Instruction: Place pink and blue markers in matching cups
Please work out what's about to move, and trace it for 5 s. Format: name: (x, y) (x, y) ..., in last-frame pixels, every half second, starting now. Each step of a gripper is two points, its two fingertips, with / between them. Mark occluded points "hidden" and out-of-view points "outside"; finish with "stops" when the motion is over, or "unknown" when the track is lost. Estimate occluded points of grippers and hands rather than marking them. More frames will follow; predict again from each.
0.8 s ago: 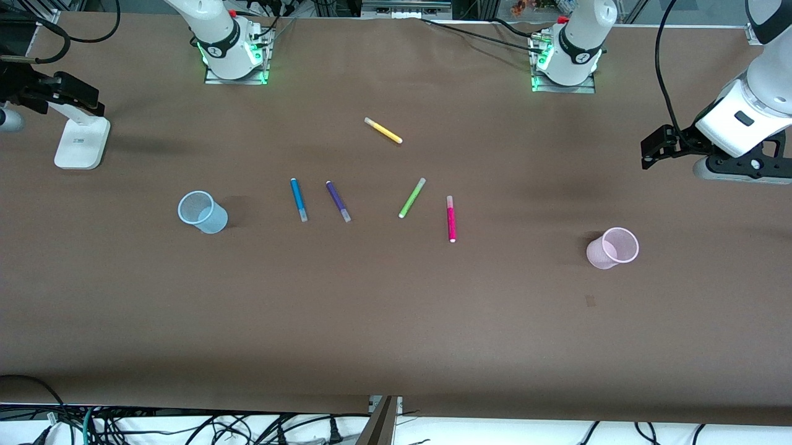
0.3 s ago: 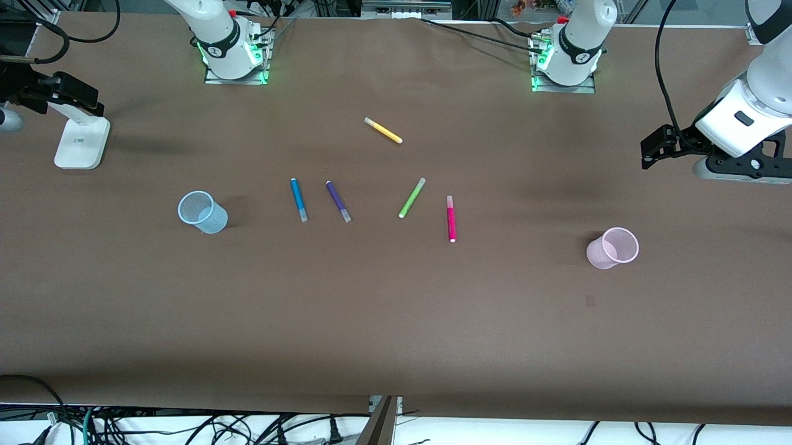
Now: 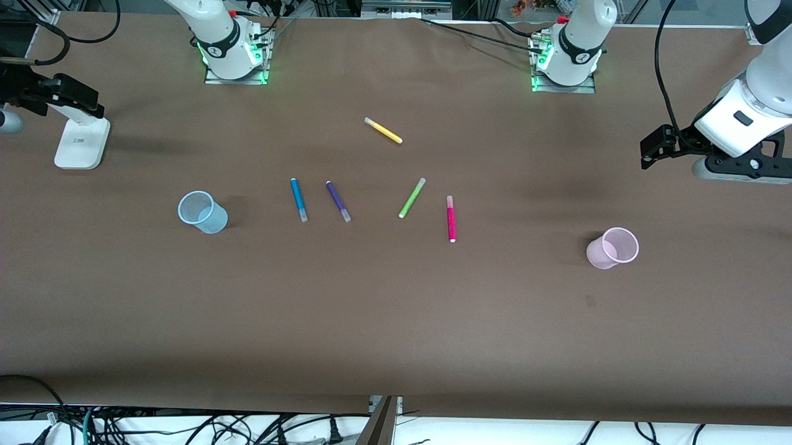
pink marker: (450, 219) (450, 219) (450, 219) (450, 219) (450, 219) hidden (450, 219) (450, 219) (450, 219) (448, 221) (475, 227)
robot's left gripper: (644, 165)/(695, 168) (644, 164)/(694, 168) (643, 164)/(694, 168) (600, 189)/(646, 196) (524, 230)/(563, 242) (452, 223)/(484, 235) (431, 197)/(462, 204) (439, 196)/(468, 203) (447, 198)/(457, 201) (449, 199)/(454, 200) (483, 197)/(489, 199)
robot's right gripper: (48, 111)/(100, 114) (75, 140)/(125, 140) (142, 181)/(186, 177) (199, 214)/(238, 207) (237, 229)/(272, 220) (270, 228)/(302, 219) (283, 221)/(313, 212) (287, 220)/(314, 211) (297, 219)/(306, 216) (296, 224)/(301, 222) (257, 222)/(263, 218)

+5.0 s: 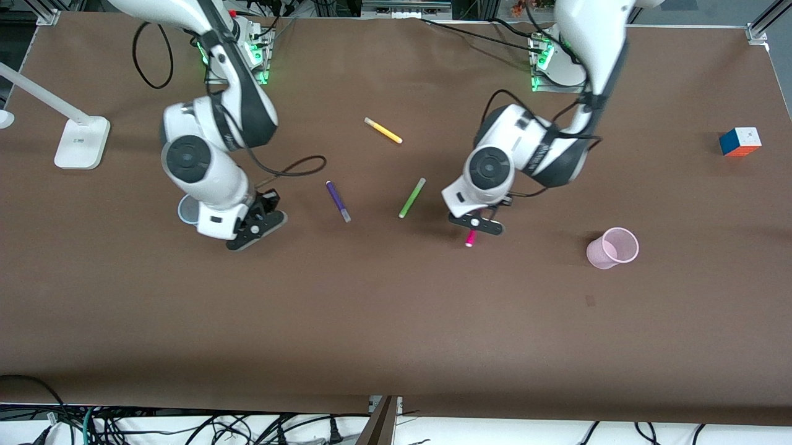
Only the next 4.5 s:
pink marker: (475, 227) hidden hidden hidden hidden (611, 247) stops
robot's left gripper: (479, 197)/(485, 199) (562, 190)/(568, 192) (661, 205)/(666, 210) (668, 213)/(673, 219) (658, 215)/(672, 232) (628, 204)/(661, 229) (615, 229)/(656, 244) (676, 228)/(733, 243) (668, 188)/(722, 197) (665, 175)/(715, 184)
robot's right gripper: (260, 222)/(266, 219) (226, 213)/(230, 208) (213, 211)/(214, 205) (207, 208)/(207, 202) (209, 198)/(208, 192) (203, 201)/(202, 182) (183, 218)/(189, 182) (164, 209)/(190, 188) (156, 179)/(194, 176) (126, 135)/(172, 138)

